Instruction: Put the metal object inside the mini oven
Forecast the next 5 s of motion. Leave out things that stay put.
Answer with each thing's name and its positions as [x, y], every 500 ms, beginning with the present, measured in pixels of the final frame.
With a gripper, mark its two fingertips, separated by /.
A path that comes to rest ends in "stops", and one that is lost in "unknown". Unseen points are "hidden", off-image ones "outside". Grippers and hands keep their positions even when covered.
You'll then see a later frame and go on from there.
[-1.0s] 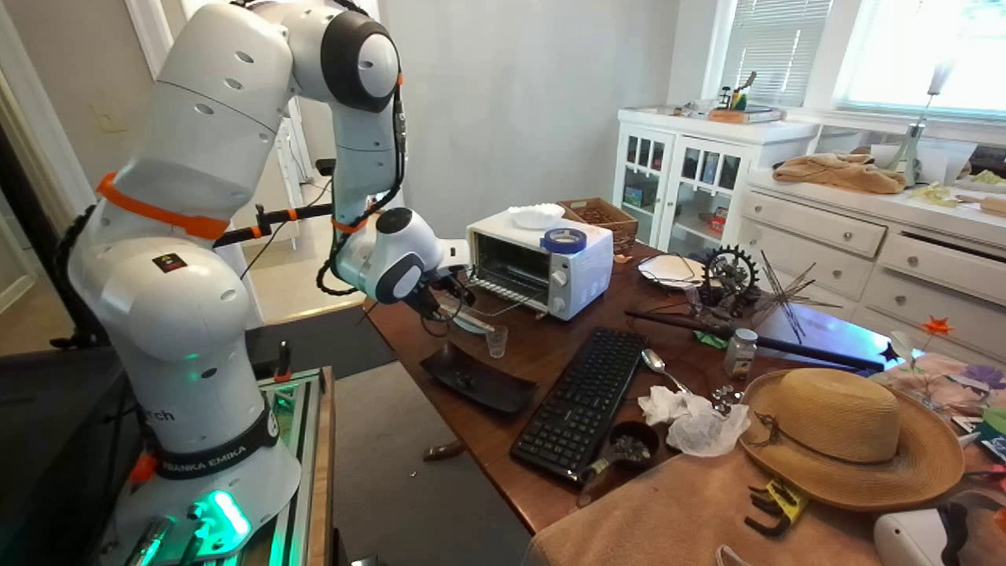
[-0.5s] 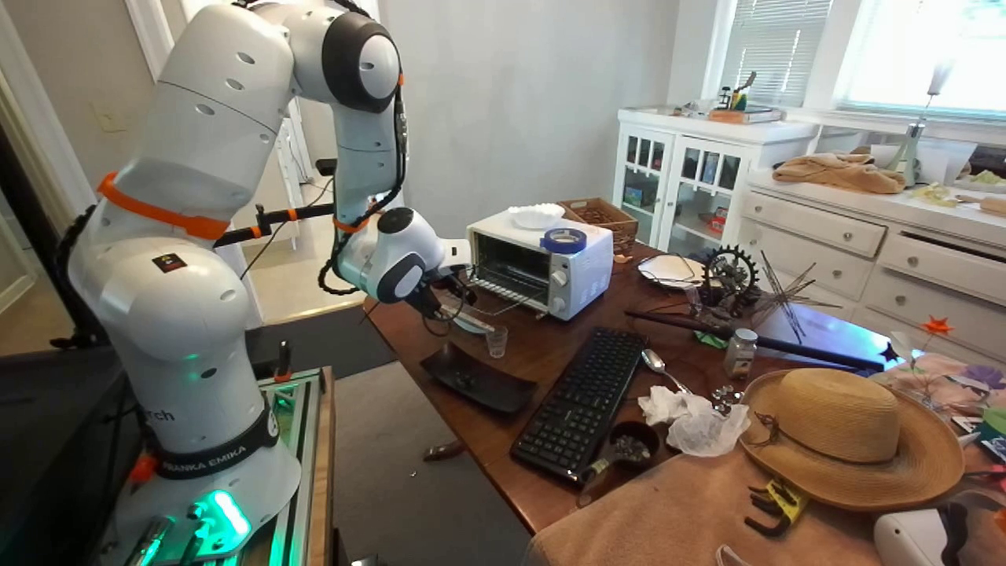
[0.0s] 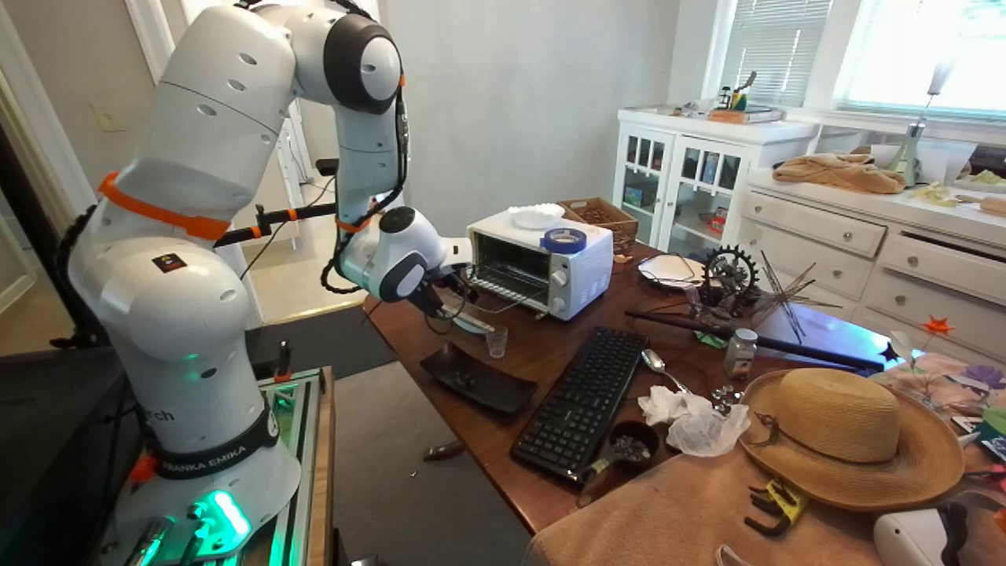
small metal object: [445, 314] [450, 316] [462, 317] [472, 312] [487, 301] [498, 289] [503, 288] [514, 285] stops
gripper: [472, 300]/[456, 289] [477, 301]/[461, 290] [486, 298]/[469, 287] [494, 296]/[477, 286] [503, 294]/[486, 285] [507, 287]/[490, 279] [512, 284]/[495, 277] [519, 280]/[502, 273] [526, 276]/[508, 269] [527, 273]/[509, 267] [526, 274]/[501, 266]

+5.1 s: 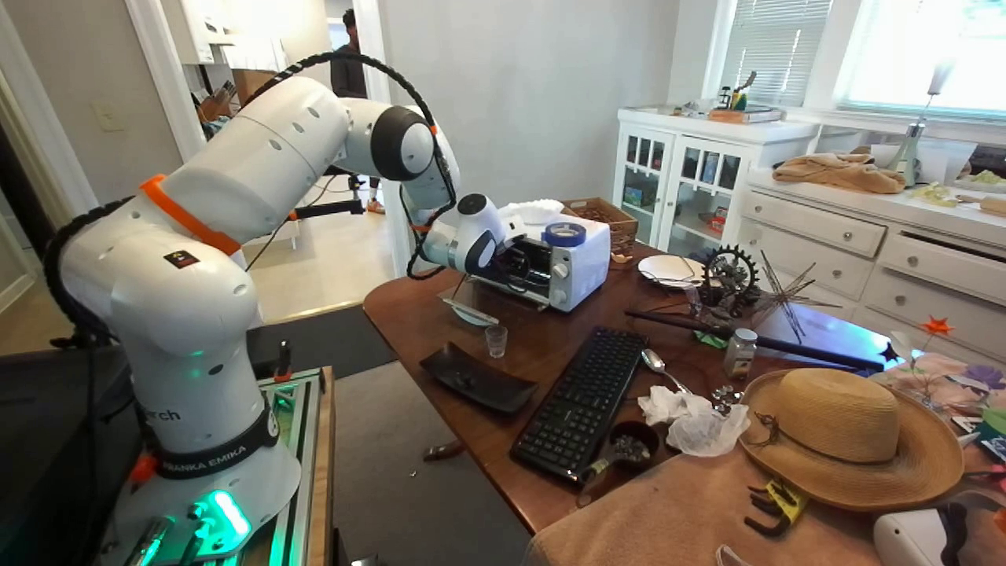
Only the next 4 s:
small metal object: [517, 280] [499, 281] [486, 281] [490, 280] [500, 277] [506, 274] [505, 275] [481, 284] [464, 291]
gripper: [523, 273]/[501, 267] [510, 275]/[492, 270] [504, 276]/[487, 272] [507, 274]/[490, 270] [516, 270]/[499, 267] [521, 269]/[503, 265] [524, 264]/[500, 260] [514, 255]/[490, 250] [514, 266]/[495, 258]

